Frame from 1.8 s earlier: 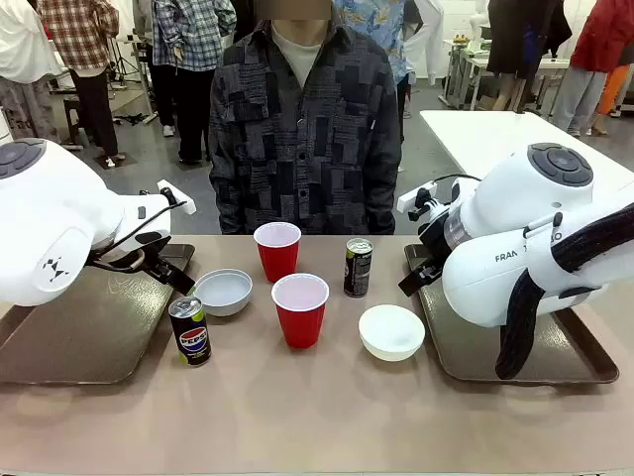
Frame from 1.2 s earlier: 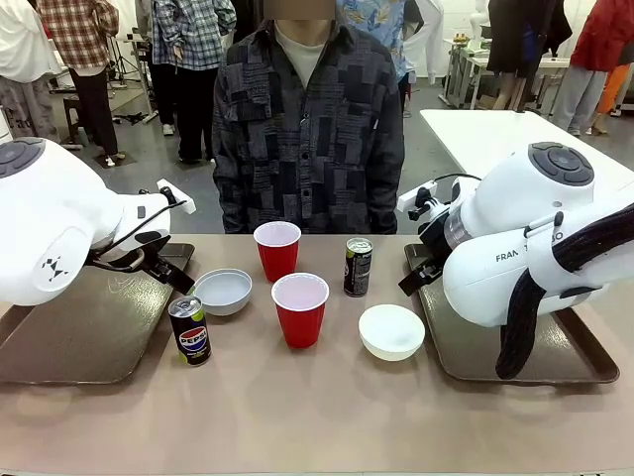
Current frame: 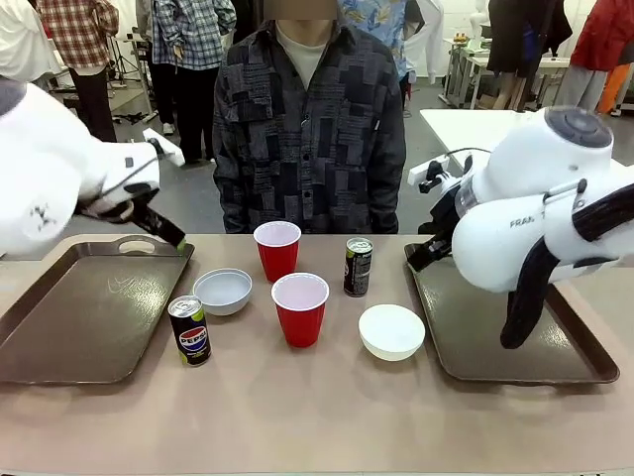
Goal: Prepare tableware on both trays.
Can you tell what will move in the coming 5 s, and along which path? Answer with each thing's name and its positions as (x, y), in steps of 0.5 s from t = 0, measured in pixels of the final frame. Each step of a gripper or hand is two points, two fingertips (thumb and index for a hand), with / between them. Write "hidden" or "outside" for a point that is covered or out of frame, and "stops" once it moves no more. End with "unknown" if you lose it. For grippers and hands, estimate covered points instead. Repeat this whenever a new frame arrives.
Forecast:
hand on the left: outside outside outside outside outside outside outside outside outside (253, 206)/(251, 217) (270, 223)/(249, 245)
robot's left gripper: (179, 243)/(145, 222) (144, 295)/(111, 269) (110, 304)/(71, 269) (112, 303)/(73, 274) (77, 243)/(44, 258) outside outside outside stops
robot's right gripper: (448, 247)/(414, 267) (476, 258)/(439, 286) (505, 257)/(461, 292) (508, 260)/(465, 287) (556, 263)/(534, 249) (610, 282)/(597, 253) (616, 296)/(609, 260) (632, 300)/(629, 264) stops

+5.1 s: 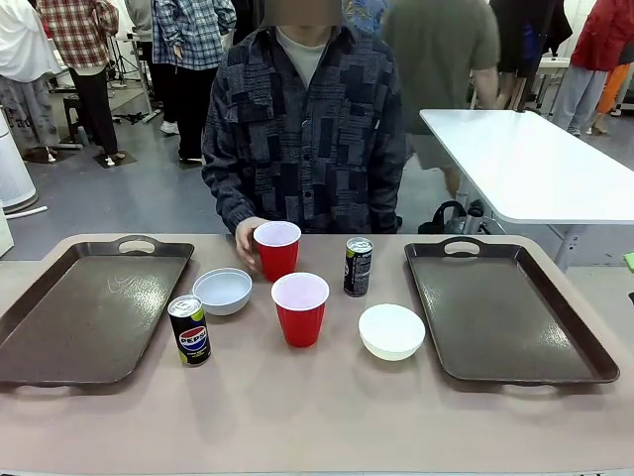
red plastic cup: (277, 252) (276, 250) (279, 150) (291, 114) (223, 173) (102, 233) (97, 238) (93, 244) (89, 248) stops
white bowl: (391, 332) (391, 332) (391, 332) (391, 332) (391, 332) (391, 332) (390, 332) (388, 331) (386, 331) (383, 322) (384, 319)
hand on the left: (276, 228)/(249, 255) (288, 238)/(263, 258) (260, 152)/(308, 170) (269, 119)/(318, 137) (236, 164)/(212, 189) (131, 229)/(83, 244) outside outside outside outside outside
robot's right gripper: outside/(628, 266) (632, 299)/(624, 264) (577, 262)/(536, 236) (507, 267)/(452, 259) (477, 264)/(426, 259) (475, 274)/(424, 269) (436, 330)/(392, 331) (421, 327)/(391, 329) (411, 325)/(407, 326) stops

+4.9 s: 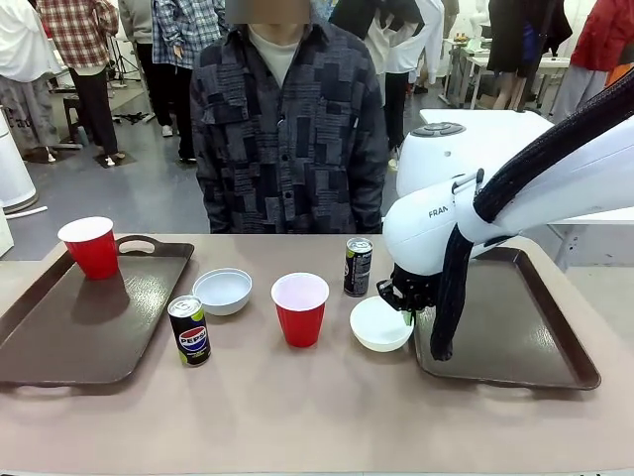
white bowl: (382, 323) (391, 303) (417, 283) (500, 264) (511, 275) (503, 293) (515, 315) (539, 331) (528, 317) (503, 303) (489, 306)
black Pepsi can: (358, 267) (358, 267) (358, 267) (357, 267) (380, 263) (419, 257) (459, 261) (467, 267) stops
hand on the right: outside outside (363, 226)/(372, 235) (353, 239)/(372, 248) (363, 260)/(381, 265) (401, 257)/(423, 259) (442, 264)/(468, 263) (448, 267)/(483, 272) (434, 247)/(462, 251) outside outside
robot's right gripper: (410, 321)/(408, 322) (412, 322)/(409, 322) (444, 281)/(442, 280) (533, 270)/(531, 270) (539, 271)/(536, 271) (527, 299)/(525, 298) (535, 309)/(533, 309) (581, 327)/(578, 328) (563, 319)/(560, 319) (526, 302)/(523, 302) (516, 309)/(513, 309)

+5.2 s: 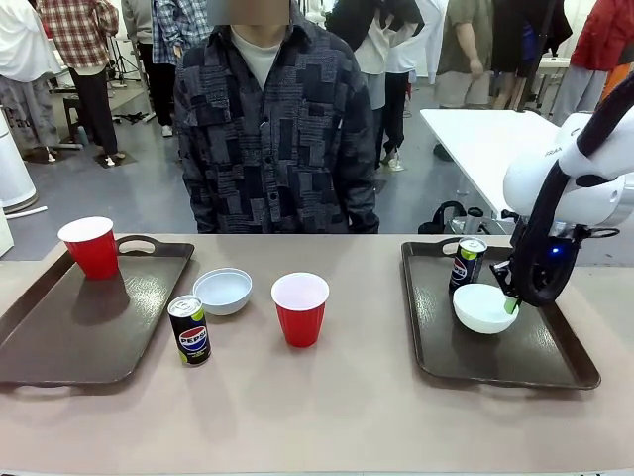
black Pepsi can: (190, 330) (190, 330) (190, 330) (190, 330) (190, 330) (190, 330) (190, 330) (190, 329) (206, 287) (233, 170) (278, 88)
hand on the left: outside outside outside outside (247, 216)/(239, 231) (223, 269)/(191, 295) (210, 306)/(165, 335) (212, 318)/(175, 341) (222, 276)/(198, 304) (235, 157)/(252, 182) (260, 84)/(299, 87)
robot's left gripper: outside outside outside outside outside outside outside (78, 203)/(20, 205) (143, 220)/(88, 215) (152, 222)/(98, 218) (61, 281)/(10, 271)
robot's right gripper: (516, 312)/(506, 310) (541, 303)/(494, 301) (570, 286)/(520, 284) (581, 279)/(528, 275) (580, 280)/(527, 277) (580, 280)/(527, 277) (586, 288)/(546, 267) outside outside stops

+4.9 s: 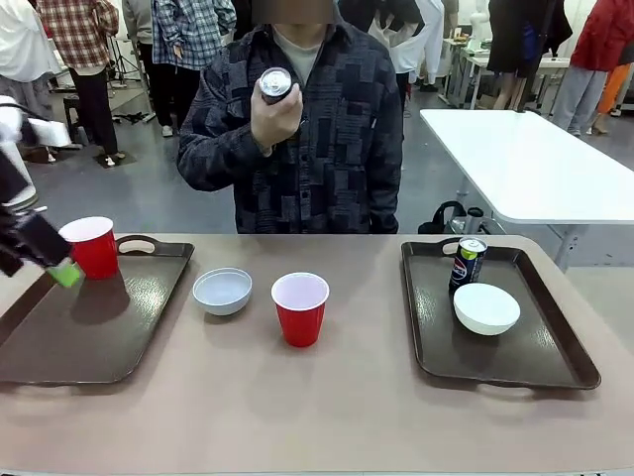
black Pepsi can: (275, 88) (286, 89) (226, 156) (165, 223) (144, 254) stops
hand on the left: (258, 84)/(297, 87) (269, 82)/(307, 88) (221, 150)/(231, 151) (173, 219)/(155, 213) (156, 249)/(129, 242) (180, 213)/(180, 220) outside outside outside outside outside
robot's left gripper: (73, 281)/(23, 271) (69, 280)/(18, 272) (134, 233)/(81, 236) (151, 269)/(96, 264) (122, 293)/(65, 285) (163, 262)/(108, 262) (217, 251)/(171, 255) (218, 253)/(173, 257) (218, 281)/(175, 283) (210, 288)/(200, 288) (210, 291)/(199, 292)

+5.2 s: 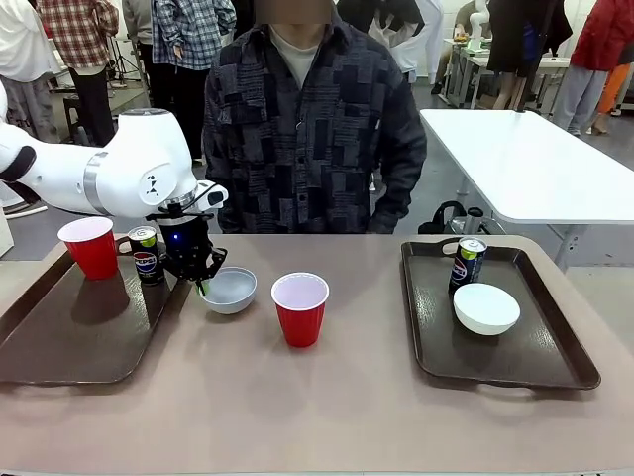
red plastic cup: (300, 309) (300, 309) (300, 309) (300, 301) (295, 142) (303, 93) (347, 145) (392, 197) (436, 249) stops
light grey bowl: (227, 290) (197, 287) (167, 285) (88, 269) (80, 264) (81, 267) (80, 287) (79, 306) (77, 326) stops
hand on the right: outside outside (308, 279)/(334, 305) (292, 288)/(317, 310) (325, 138)/(278, 173) (334, 99)/(284, 115) (363, 142)/(342, 153) (391, 184)/(401, 191) (420, 227)/(459, 229) outside outside
robot's left gripper: (205, 292)/(202, 292) (190, 288)/(188, 288) (138, 284)/(135, 284) (67, 274)/(65, 274) (53, 267)/(51, 267) (54, 271)/(52, 271) (52, 316)/(50, 316) (64, 325)/(43, 323) (64, 323)/(36, 319) (51, 320)/(7, 313) (44, 301)/outside

